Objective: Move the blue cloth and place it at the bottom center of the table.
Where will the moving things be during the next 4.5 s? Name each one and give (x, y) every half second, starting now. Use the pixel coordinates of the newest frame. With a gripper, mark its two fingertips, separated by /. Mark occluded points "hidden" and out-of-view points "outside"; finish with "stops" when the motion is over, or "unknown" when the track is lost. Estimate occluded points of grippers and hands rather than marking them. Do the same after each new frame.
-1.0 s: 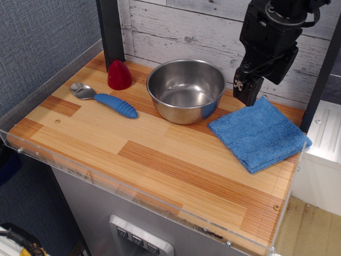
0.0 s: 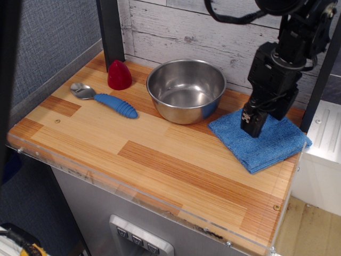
blue cloth: (259, 135) (260, 137) (255, 150) (240, 177) (218, 187) (202, 185) (185, 177) (173, 171) (170, 170) (170, 170)
black robot gripper: (251, 136)/(257, 133) (256, 145)/(261, 141) (253, 162)/(259, 157) (239, 191)/(245, 187) (212, 200)/(217, 195) (193, 195)/(198, 190) (176, 184)/(181, 179) (159, 175)/(164, 170) (147, 168)/(151, 164) (164, 155)/(168, 152)

